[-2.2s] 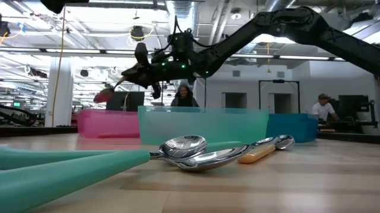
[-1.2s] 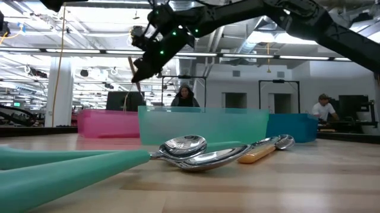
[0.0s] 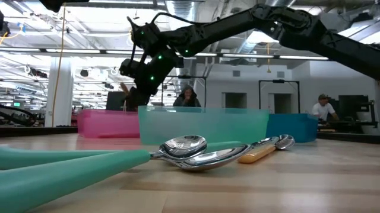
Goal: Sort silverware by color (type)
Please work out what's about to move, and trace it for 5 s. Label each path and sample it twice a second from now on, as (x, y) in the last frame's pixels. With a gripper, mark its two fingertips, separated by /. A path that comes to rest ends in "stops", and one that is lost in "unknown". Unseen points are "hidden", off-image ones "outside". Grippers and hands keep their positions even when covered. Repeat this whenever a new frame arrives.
robot's left gripper: outside outside outside outside (73, 16)/outside outside outside outside outside outside outside
robot's right gripper: (132, 105)/(133, 103) (133, 106)/(136, 103) (127, 106)/(131, 102) (119, 97)/(127, 94) (151, 44)/(154, 43) outside outside outside outside outside/(191, 3) (195, 1)/(195, 6)

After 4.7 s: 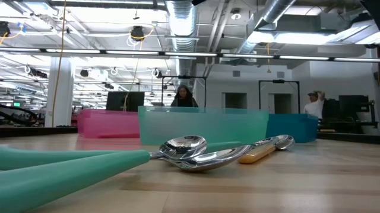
gray-handled spoon: hidden hidden hidden hidden hidden (23, 64) (52, 47) (102, 20) (143, 6) (163, 17) (174, 28)
robot's left gripper: outside outside outside outside outside outside (82, 47)/(81, 47) outside outside outside (183, 13)/(182, 13)
robot's right gripper: outside/(193, 4) (196, 2)/(195, 7) (199, 3)/(198, 8) outside/(223, 3) outside outside outside outside outside/(250, 13) outside/(227, 6) (194, 4)/(201, 15)

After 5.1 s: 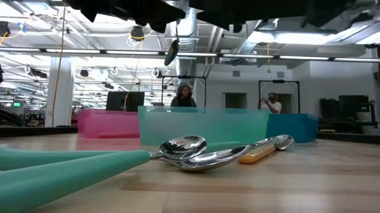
gray-handled spoon: (176, 31) (185, 43) (188, 44) (189, 43) (194, 45) (230, 67) (250, 87) (258, 105) (262, 113) (261, 118) hidden
robot's left gripper: (183, 16)/(182, 15) (190, 34)/(190, 34) (193, 29)/(193, 28) (193, 29)/(193, 28) (175, 34)/(168, 29) (142, 40)/(134, 33) (133, 35)/(125, 27) (132, 41)/(123, 34) (131, 42)/(123, 34) (128, 46)/(119, 38) (128, 45)/(120, 38)
robot's right gripper: (190, 4)/(197, 16) (176, 1)/(183, 13) (179, 13)/(182, 19) (180, 16)/(181, 17) (184, 19)/(185, 20) (214, 56)/(215, 56) (244, 89)/(245, 89) (254, 113)/(255, 112) (264, 122)/(264, 121) (261, 129)/(262, 129) (260, 137)/(261, 136)

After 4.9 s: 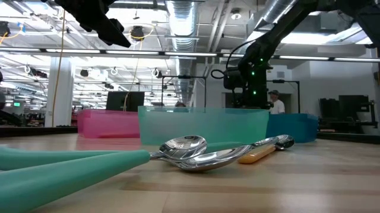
wooden-handled spoon: (266, 149) (266, 149) (266, 149) (266, 149) (266, 149) (266, 149) (266, 149) (266, 149) (274, 151) (282, 152) (296, 154)
robot's left gripper: (128, 45)/(120, 38) (128, 46)/(120, 38) (128, 46)/(119, 38) (128, 37)/(117, 27) (120, 8)/outside outside outside outside outside stops
robot's right gripper: (259, 135)/(260, 135) (252, 136)/(253, 136) (249, 134)/(253, 132) (248, 94)/(251, 95) (252, 27)/(252, 35) (223, 2)/(215, 15) (228, 111)/(214, 112) (228, 134)/(214, 133) (232, 139)/(215, 137) (236, 158)/(226, 154) (231, 155)/(228, 154)

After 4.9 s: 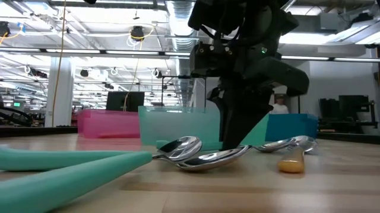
green-handled spoon: (224, 146) (225, 132) (210, 99) (199, 44) hidden hidden hidden (240, 3) (233, 6) (216, 19) (201, 41)
robot's right gripper: (234, 157)/(231, 156) (226, 138)/(223, 138) (214, 104)/(212, 105) (194, 48)/(192, 52) outside outside outside outside outside (210, 1)/(209, 4) (195, 36)/(194, 38)

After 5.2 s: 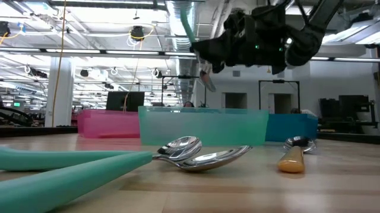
green-handled spoon: (196, 50) (194, 59) (191, 67) (195, 90) (199, 102) (200, 107) hidden hidden hidden hidden hidden
robot's left gripper: outside outside outside outside outside outside outside outside (98, 5)/outside stops
robot's right gripper: (192, 45)/(191, 48) (192, 45)/(191, 48) (185, 61)/(184, 65) (191, 92)/(191, 94) (199, 107)/(200, 108) (196, 118)/(197, 119) (204, 124)/(204, 125) (204, 124)/(204, 125) (199, 118)/(200, 120) (194, 80)/(194, 83) (231, 35)/(228, 41)

